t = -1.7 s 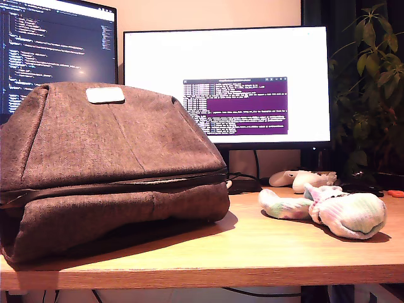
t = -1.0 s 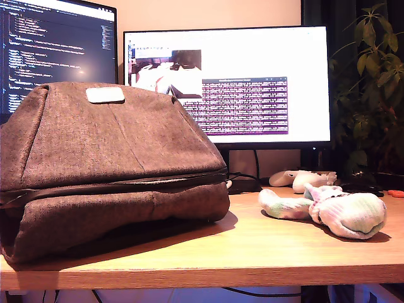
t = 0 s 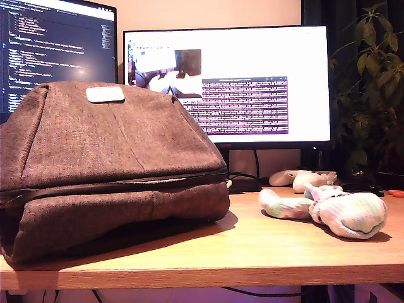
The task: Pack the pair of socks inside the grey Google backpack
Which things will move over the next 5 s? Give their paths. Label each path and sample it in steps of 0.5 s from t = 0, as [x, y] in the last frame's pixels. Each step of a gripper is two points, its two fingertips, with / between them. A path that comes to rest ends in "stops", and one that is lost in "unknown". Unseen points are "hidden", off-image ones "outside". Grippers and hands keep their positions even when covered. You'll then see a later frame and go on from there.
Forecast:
grey backpack: [107, 169] [107, 169] [107, 169] [107, 169] [107, 169] [107, 169] [107, 169] [108, 169] [110, 169] [114, 168] [122, 170]
left gripper: outside outside outside outside outside outside outside outside outside [46, 174]/[42, 178] [65, 185]/[61, 189]

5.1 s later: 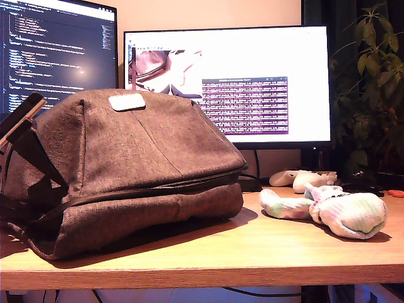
grey backpack: [123, 170] [117, 169] [118, 167] [119, 163] [121, 154] [124, 149] [125, 148] [125, 145] [126, 145] [125, 148] [124, 150]
left gripper: [68, 187]/[64, 192] [60, 182]/[56, 187] [59, 175]/[55, 180] [60, 164]/[56, 170] [66, 136]/[62, 141] [71, 124]/[65, 130] [73, 122]/[67, 127] [74, 116]/[68, 121] [73, 117]/[67, 125] [67, 128]/[54, 141] outside
right gripper: outside outside outside outside [337, 32]/[339, 39] [267, 53]/[267, 73] [219, 79]/[216, 110] [194, 83]/[194, 103] [187, 84]/[188, 97] [187, 88]/[188, 102] [186, 92]/[186, 105]

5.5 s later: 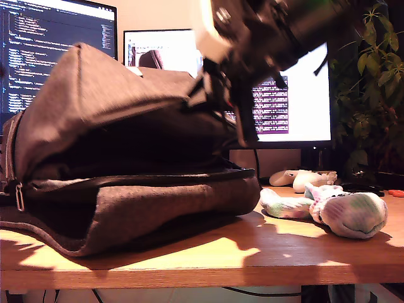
grey backpack: [124, 150] [110, 137] [109, 133] [109, 133] [107, 128] [108, 126] [111, 121] stops
left gripper: outside [42, 42]/[32, 49] [61, 3]/[50, 0] [117, 9]/[122, 44] [110, 32]/[125, 49] [107, 27]/[114, 33] [105, 13]/[111, 18] [107, 13]/[113, 18] [109, 16]/[114, 21] stops
right gripper: [186, 96]/[184, 108] [158, 54]/[155, 66] [155, 35]/[151, 49] [156, 35]/[152, 49] [154, 17]/[150, 33] [155, 17]/[150, 33] [154, 11]/[147, 33] [159, 3]/[161, 26] [229, 4]/[229, 35] [304, 90]/[333, 101] [329, 170]/[375, 165]

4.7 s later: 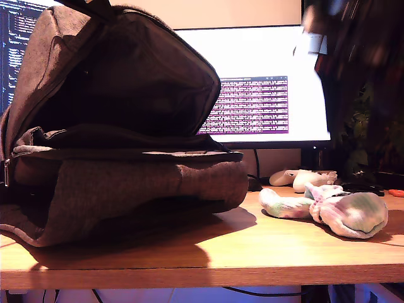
pair of pastel socks: [331, 211] [331, 211] [330, 210] [325, 204] [323, 167] [311, 112] [290, 97] [210, 85] [176, 112] [160, 117] [150, 121]
right gripper: [330, 138]/[377, 136] [328, 192]/[374, 184] [330, 210]/[377, 201] [337, 226]/[373, 211] [334, 174]/[360, 162] [314, 105]/[338, 98] [283, 88]/[307, 89] [199, 66]/[218, 92] [145, 92]/[165, 114] [122, 96]/[144, 116] [112, 103]/[132, 120]

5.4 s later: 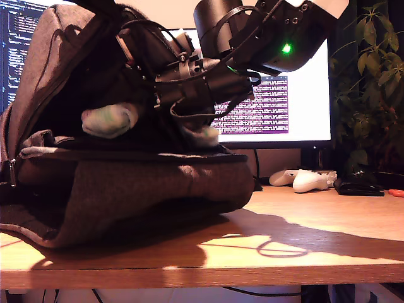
grey backpack: [115, 124] [115, 124] [116, 125] [116, 125] [116, 125] [117, 118] [119, 110] [120, 101] [121, 106] [121, 106] [120, 103]
pair of pastel socks: [141, 124] [143, 123] [145, 122] [147, 124] [149, 131] [146, 119] [143, 104] [139, 88] [142, 97] [142, 96] [132, 91]
right gripper: [104, 109]/[123, 123] [110, 101]/[133, 120] [116, 94]/[143, 117] [130, 98]/[160, 122] [156, 118]/[191, 139] [152, 101]/[180, 117] [141, 74]/[160, 85] [129, 47]/[139, 54] [128, 59]/[136, 66] [134, 75]/[142, 82] [108, 80]/[116, 87]

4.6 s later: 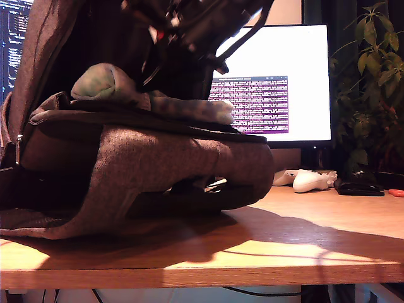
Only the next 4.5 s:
grey backpack: [121, 106] [119, 102] [116, 104] [119, 104] [120, 104] [120, 104] [120, 104] [123, 119] [126, 135] [128, 144]
pair of pastel socks: [142, 96] [129, 90] [126, 96] [129, 94] [129, 93] [129, 93] [129, 93] [134, 112] [138, 131] [140, 142]
right gripper: [136, 79]/[144, 85] [101, 81]/[109, 87] [107, 87]/[115, 93] [134, 81]/[140, 87] [170, 77]/[176, 82] [209, 72]/[214, 78] [249, 68]/[252, 74] [253, 71]/[256, 76] [256, 73]/[260, 79] [259, 74]/[263, 80]

